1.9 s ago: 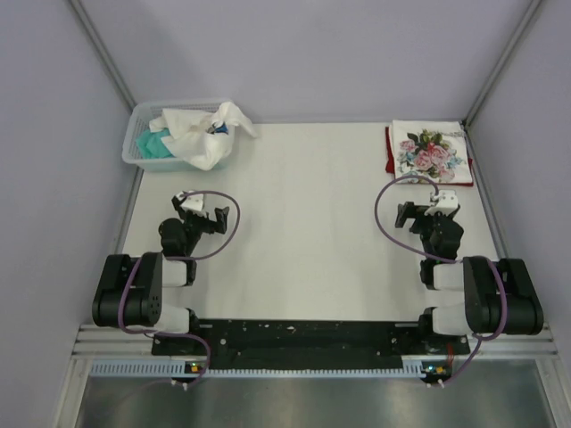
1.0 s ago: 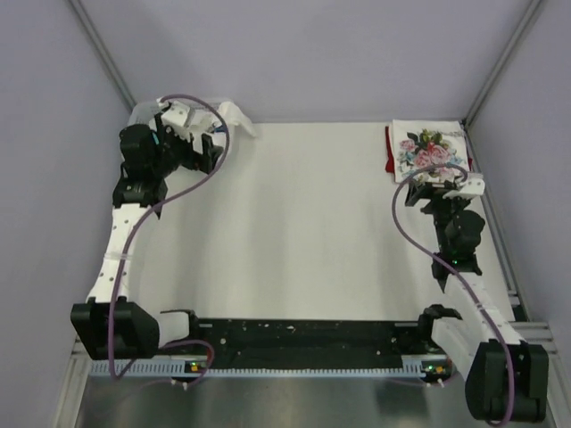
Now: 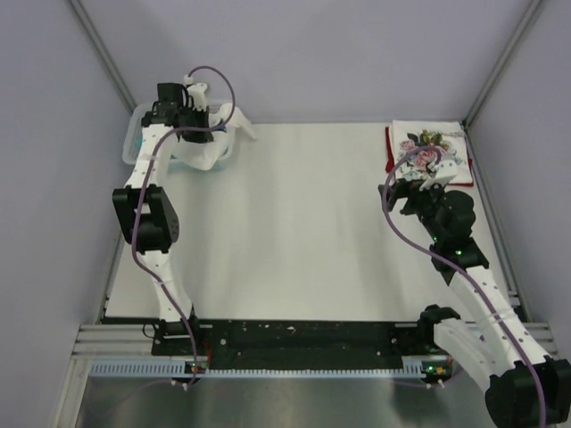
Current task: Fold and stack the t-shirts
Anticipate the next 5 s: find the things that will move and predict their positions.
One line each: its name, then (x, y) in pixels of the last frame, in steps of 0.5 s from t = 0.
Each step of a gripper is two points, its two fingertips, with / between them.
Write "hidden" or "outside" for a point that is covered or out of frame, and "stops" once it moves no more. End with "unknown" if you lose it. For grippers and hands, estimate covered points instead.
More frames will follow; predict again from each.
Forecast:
white t-shirt with daisy print: (203, 135) (232, 138) (299, 264) (299, 260) (299, 260) (299, 260) (305, 242) (310, 219) (349, 207) (351, 211) (315, 147)
robot's left gripper: (212, 138)/(212, 138) (216, 102)/(216, 102) (291, 197)/(291, 197) (256, 155)/(275, 168) (237, 251)/(242, 268) (249, 283)/(246, 307) (259, 294)/(253, 312) (246, 258)/(246, 258) (181, 146)/(181, 146) (167, 148)/(167, 148) (171, 66)/(171, 66)
robot's right gripper: (380, 185)/(411, 180) (359, 186)/(387, 174) (356, 185)/(385, 178) (340, 242)/(366, 233) (329, 304)/(354, 297) (333, 301)/(333, 301) (335, 255)/(336, 254) (366, 190)/(367, 190) (477, 124)/(478, 123) (445, 125)/(445, 125) (427, 48)/(428, 48)

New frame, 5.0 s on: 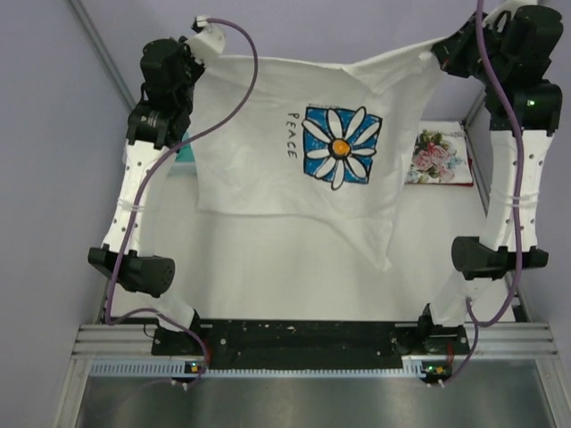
white t-shirt with daisy print: (312, 143) (321, 143) (320, 217) (314, 230) (316, 223) (317, 221) (317, 221) (315, 222) (314, 225) stops
robot's left gripper: (169, 58)/(169, 58) (179, 113)/(179, 113) (202, 264)/(202, 264) (200, 258)/(200, 258) (209, 224)/(209, 224) (208, 204)/(214, 213) (213, 233)/(217, 249) (218, 246)/(218, 246) (210, 249)/(210, 249) (210, 258)/(210, 258) (208, 256)/(208, 256)
robot's right gripper: (433, 45)/(434, 46) (444, 133)/(444, 133) (403, 274)/(404, 274) (393, 265)/(393, 265) (403, 230)/(404, 231) (398, 211)/(416, 217) (399, 241)/(416, 250) (400, 264)/(400, 265) (407, 257)/(423, 276) (405, 277)/(416, 299) (410, 285)/(410, 288)

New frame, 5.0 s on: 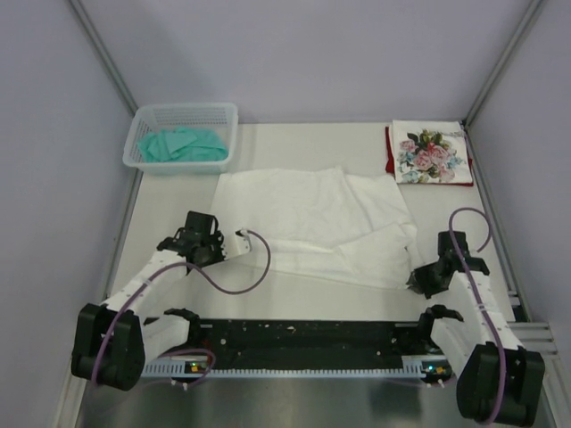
white t-shirt with daisy print: (314, 226) (326, 201) (321, 227) (308, 190) (322, 170) (312, 225) (301, 251) (296, 259) (296, 255) (295, 235) (294, 234)
robot's left gripper: (208, 255)/(208, 255) (197, 216)/(197, 216) (160, 187)/(160, 187) (166, 137)/(166, 137) (162, 136)/(162, 136) (190, 255)/(190, 255) (177, 288)/(175, 297) (182, 241)/(185, 254) (190, 243)/(196, 250) (186, 232)/(194, 239) (200, 252)/(204, 256)
robot's right gripper: (410, 285)/(411, 287) (440, 210)/(441, 211) (460, 188)/(461, 189) (434, 111)/(434, 112) (445, 119)/(445, 119) (403, 274)/(404, 274) (391, 308)/(398, 312) (396, 238)/(409, 245) (384, 225)/(387, 227) (383, 191)/(389, 193) (377, 248)/(377, 248)

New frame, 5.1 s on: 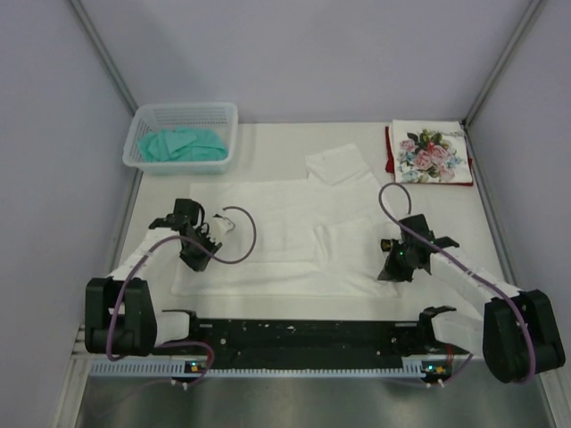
white t-shirt with daisy print: (294, 234) (294, 234) (294, 234) (294, 234) (295, 235) (297, 244) (298, 249) stops
robot's left gripper: (200, 265)/(204, 269) (188, 259)/(198, 268) (199, 273)/(203, 284) (192, 285)/(194, 294) (196, 289)/(196, 289) (193, 296)/(193, 296) (183, 255)/(188, 280) (194, 195)/(204, 208) (177, 184)/(195, 189) (186, 197)/(202, 202) (199, 200)/(199, 200)
robot's right gripper: (380, 277)/(380, 277) (397, 261)/(400, 264) (371, 214)/(381, 206) (387, 302)/(384, 290) (387, 295)/(387, 295) (398, 294)/(398, 293) (386, 286)/(379, 255) (346, 144)/(373, 134) (348, 168)/(369, 164) (348, 172)/(348, 172) (348, 164)/(349, 164)

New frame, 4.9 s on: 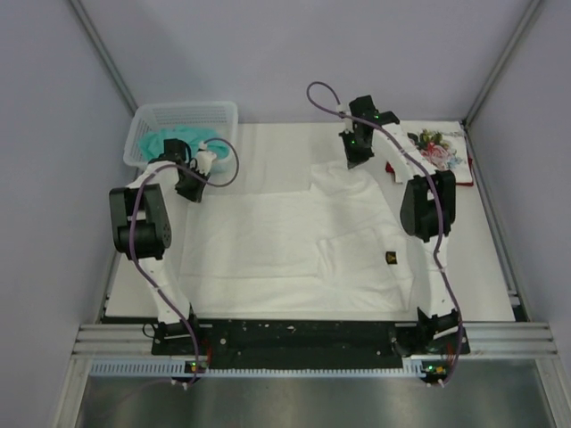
white t-shirt with daisy print: (298, 249) (296, 249) (294, 261) (294, 268) stops
robot's left gripper: (197, 199)/(199, 201) (196, 196)/(196, 196) (191, 220)/(191, 220) (188, 237)/(189, 244) (184, 232)/(187, 249) (188, 235)/(193, 249) (192, 245)/(193, 252) (193, 249)/(193, 249) (192, 247)/(192, 247) (188, 248)/(188, 248) (195, 233)/(198, 246)
robot's right gripper: (348, 168)/(349, 168) (352, 174)/(353, 174) (378, 225)/(378, 225) (374, 255)/(379, 254) (367, 230)/(381, 229) (345, 225)/(355, 223) (344, 225)/(348, 224) (347, 230)/(347, 230) (342, 248)/(342, 248) (338, 292)/(338, 292) (316, 291)/(327, 287)

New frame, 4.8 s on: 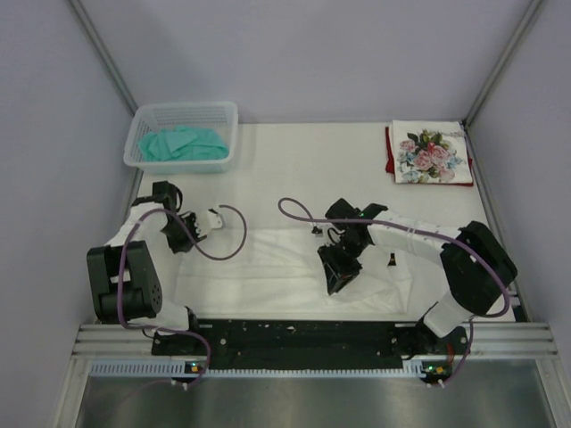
robot's left gripper: (188, 248)/(189, 251) (264, 240)/(260, 260) (327, 282)/(316, 302) (332, 294)/(327, 303) (328, 295)/(328, 295) (323, 296)/(323, 296) (322, 295)/(322, 295) (319, 291)/(319, 291) (319, 293)/(319, 293) (319, 293)/(319, 293) (318, 273)/(312, 288)
robot's right gripper: (329, 292)/(334, 291) (334, 252)/(346, 252) (385, 227)/(397, 233) (389, 230)/(390, 231) (395, 227)/(408, 230) (388, 277)/(400, 283) (380, 287)/(382, 288) (386, 301)/(386, 301) (371, 295)/(382, 302) (378, 304)/(378, 304) (375, 274)/(389, 282)

